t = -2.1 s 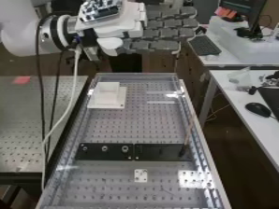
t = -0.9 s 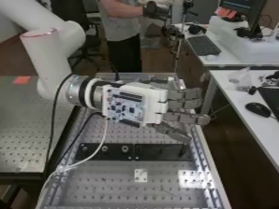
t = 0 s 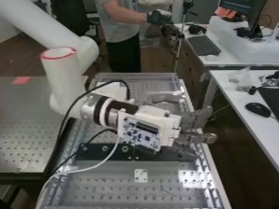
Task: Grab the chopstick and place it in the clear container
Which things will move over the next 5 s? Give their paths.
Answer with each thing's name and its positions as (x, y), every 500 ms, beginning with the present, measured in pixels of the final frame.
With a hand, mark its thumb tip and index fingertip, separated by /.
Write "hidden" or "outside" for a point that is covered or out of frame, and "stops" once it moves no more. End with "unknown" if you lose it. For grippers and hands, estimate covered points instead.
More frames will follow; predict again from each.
five-fingered robot hand: (181, 98)/(211, 109) (182, 108)/(207, 116) (182, 118)/(203, 123) (184, 119)/(204, 124) (185, 114)/(204, 121) (186, 115)/(201, 120) (187, 117)/(196, 119) (188, 122)/(202, 124) (190, 122)/(201, 124) (189, 124)/(195, 124) (187, 126)/(191, 125)
human hand, in a black glove on the left: (166, 14)/(173, 19) (167, 19)/(174, 23) (168, 23)/(176, 28) (169, 23)/(177, 28) (170, 22)/(178, 28) (171, 23)/(178, 29) (172, 24)/(177, 30) (172, 25)/(178, 30) (173, 26)/(179, 30) stops

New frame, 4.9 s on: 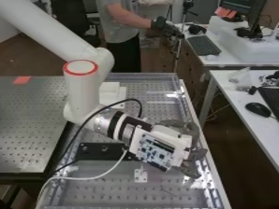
wooden chopstick: (187, 134) (187, 134) (188, 133) (189, 123) (186, 76) (173, 63) (163, 65) (154, 75) (152, 82) (153, 84) (155, 85)
five-fingered robot hand: (187, 126)/(191, 124) (187, 127)/(192, 126) (188, 126)/(193, 123) (190, 113)/(196, 111) (187, 68)/(193, 66) (171, 53)/(176, 54) (160, 57)/(166, 58) (152, 70)/(157, 71) (150, 78)/(155, 80) (151, 79)/(157, 82) (153, 81)/(158, 83)
human hand, in a black glove on the left: (174, 27)/(177, 30) (175, 27)/(178, 30) (173, 23)/(176, 26) (173, 12)/(176, 14) outside outside (157, 3)/(160, 5) (156, 7)/(159, 10) (156, 11)/(159, 13) stops

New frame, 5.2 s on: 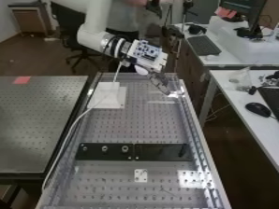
wooden chopstick: (155, 86) (158, 92) (159, 93) (162, 94) stops
five-fingered robot hand: (153, 81)/(159, 84) (154, 88)/(160, 90) (155, 89)/(162, 92) (157, 86)/(173, 90) (163, 66)/(179, 64) (168, 45)/(185, 39) (168, 18)/(185, 10) (167, 11)/(184, 5) (166, 3)/(183, 1) (169, 4)/(186, 2) outside
human hand, bare on the right: outside outside outside outside outside outside outside outside (184, 40)/(192, 40) (193, 46)/(203, 45) (184, 47)/(193, 48)

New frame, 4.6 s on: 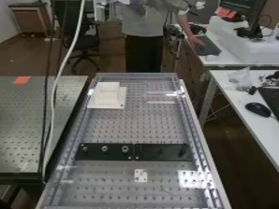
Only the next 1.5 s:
human hand, bare on the right: (194, 47)/(204, 46) (182, 47)/(190, 48) (171, 47)/(176, 51) (159, 47)/(162, 54)

